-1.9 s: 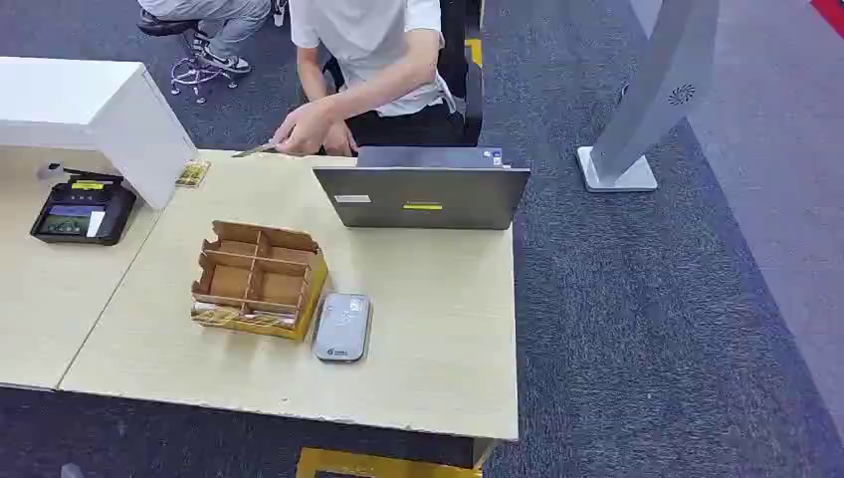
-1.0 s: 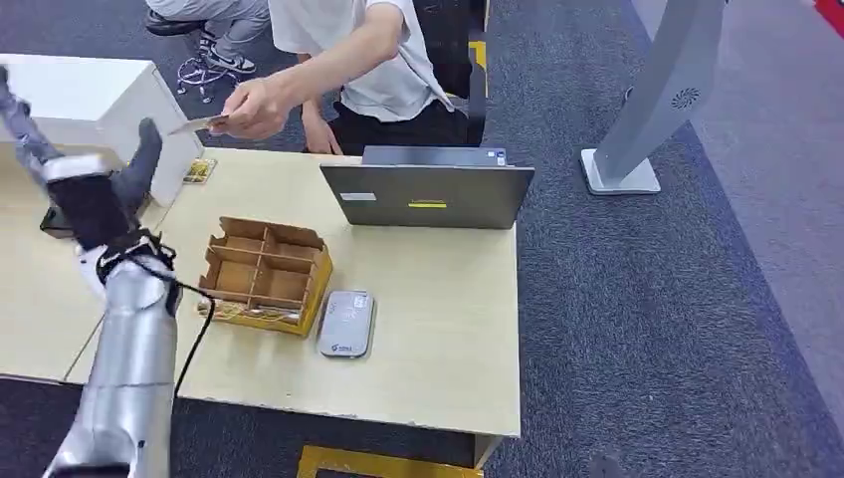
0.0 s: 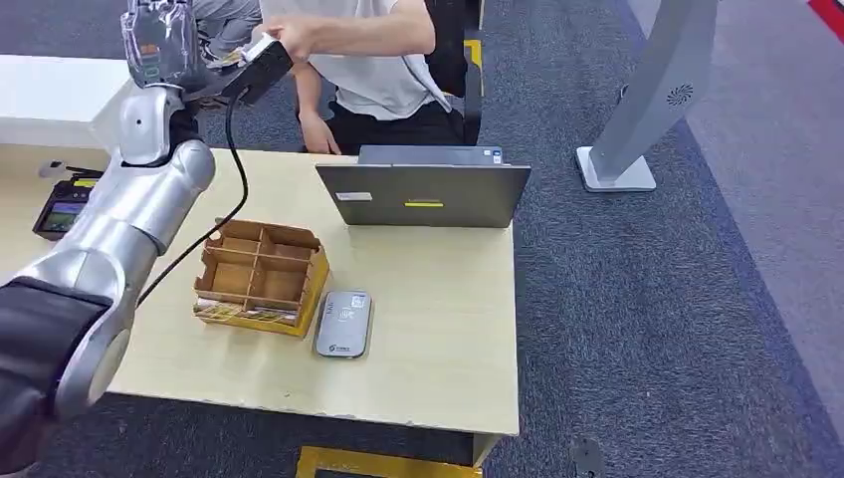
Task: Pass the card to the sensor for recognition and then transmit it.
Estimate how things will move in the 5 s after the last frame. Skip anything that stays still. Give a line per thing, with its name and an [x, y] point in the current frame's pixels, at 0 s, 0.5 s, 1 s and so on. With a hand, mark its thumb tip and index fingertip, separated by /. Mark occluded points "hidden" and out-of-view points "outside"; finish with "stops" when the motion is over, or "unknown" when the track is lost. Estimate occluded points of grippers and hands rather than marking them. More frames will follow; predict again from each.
yellow printed card: [244, 50] [224, 41] [227, 42] [235, 45] [304, 145] [348, 219] [352, 253] [357, 271] [359, 295] [348, 297] [335, 261]
robot hand: [232, 57]/[189, 0] [218, 48]/[208, 26] [216, 48]/[208, 30] [226, 51]/[219, 32] [294, 149]/[289, 132] [339, 222]/[337, 207] [349, 258]/[352, 241] [352, 275]/[358, 259] [352, 298]/[359, 282] [342, 300]/[350, 285] [333, 265]/[338, 250]
human hand on the right: [255, 33]/[255, 46] [237, 37]/[227, 49] [328, 104]/[327, 119] [374, 118]/[371, 129] [376, 117]/[371, 129] [377, 117]/[372, 129] [377, 120]/[372, 133] [376, 121]/[372, 134] [375, 124]/[370, 136] [370, 122]/[366, 134] [356, 110]/[352, 122]
human hand on the left: [339, 151]/[327, 160] [339, 151]/[327, 160] [351, 136]/[348, 153] [376, 124]/[377, 140] [375, 122]/[374, 138] [375, 120]/[373, 138] [378, 121]/[375, 139] [380, 122]/[377, 139] [378, 123]/[376, 140] [377, 124]/[373, 141] [374, 132]/[367, 147]

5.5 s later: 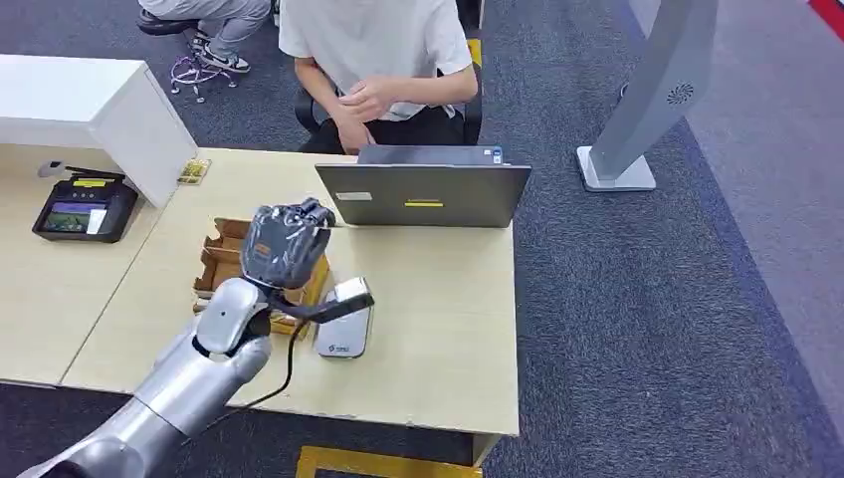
yellow printed card: [322, 226] [263, 154] [184, 93] [160, 88] [229, 141] [282, 172] [303, 186] stops
robot hand: [324, 231]/[326, 215] [259, 159]/[257, 144] [176, 100]/[171, 84] [125, 82]/[103, 36] [154, 114]/[112, 23] [201, 144]/[170, 56] [243, 197]/[229, 114] [281, 266]/[291, 189] [285, 313]/[306, 242] [266, 347]/[292, 279] [267, 357]/[292, 289]
human hand on the right: [342, 99]/[338, 111] [282, 112]/[270, 120] [196, 78]/[183, 98] [166, 70]/[161, 95] [234, 119]/[236, 134] [283, 123]/[282, 145] [302, 133]/[300, 158] [303, 148]/[298, 172] stops

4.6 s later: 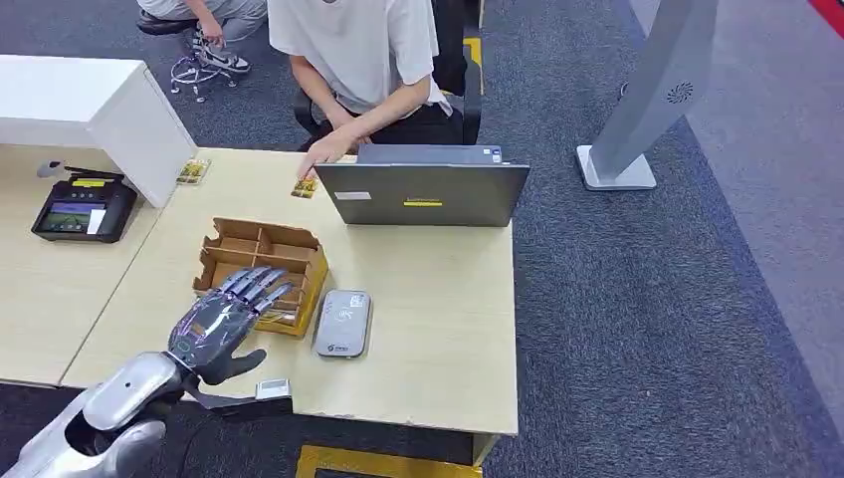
yellow patterned card: [268, 316] [268, 316] [268, 316] [268, 316] [268, 316] [268, 316] [267, 316] [266, 317] [266, 317] [257, 280] [237, 199]
robot hand: [262, 354]/[289, 287] [268, 358]/[293, 289] [269, 354]/[290, 284] [257, 339]/[262, 267] [255, 336]/[253, 264] [261, 341]/[258, 270] [268, 337]/[270, 287] [268, 324]/[271, 305] [267, 322]/[271, 307] [256, 284]/[258, 269] [234, 200]/[230, 183]
human hand on the right: [306, 154]/[299, 178] [306, 154]/[299, 178] [306, 154]/[299, 178] [306, 154]/[299, 178] [306, 154]/[300, 178] [306, 154]/[299, 178] [306, 154]/[299, 178] [306, 154]/[299, 178] [306, 154]/[299, 178] [297, 143]/[288, 170] [276, 114]/[261, 151]

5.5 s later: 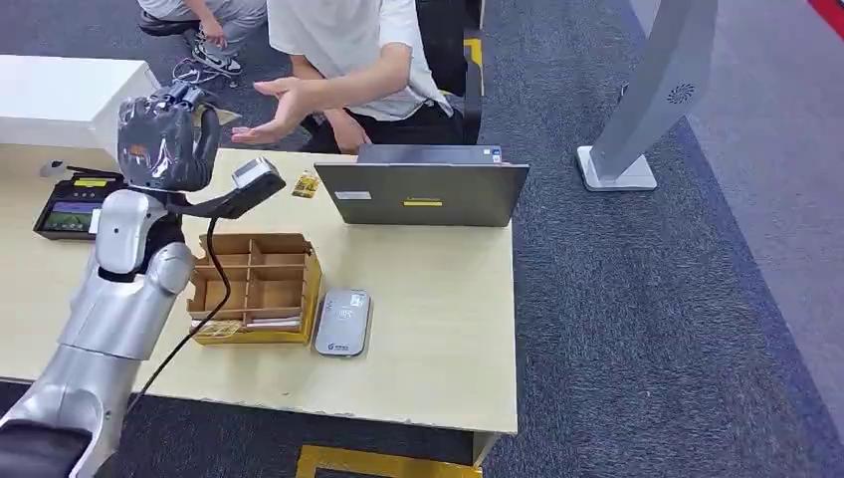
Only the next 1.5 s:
yellow patterned card: [218, 118] [166, 26] [175, 41] [232, 128]
robot hand: [211, 115]/[202, 96] [160, 30]/[156, 13] [170, 46]/[158, 22] [182, 58]/[142, 0]
human hand on the right: [255, 86]/[233, 131] [173, 25]/[166, 40] [185, 50]/[178, 62] [236, 120]/[241, 131]

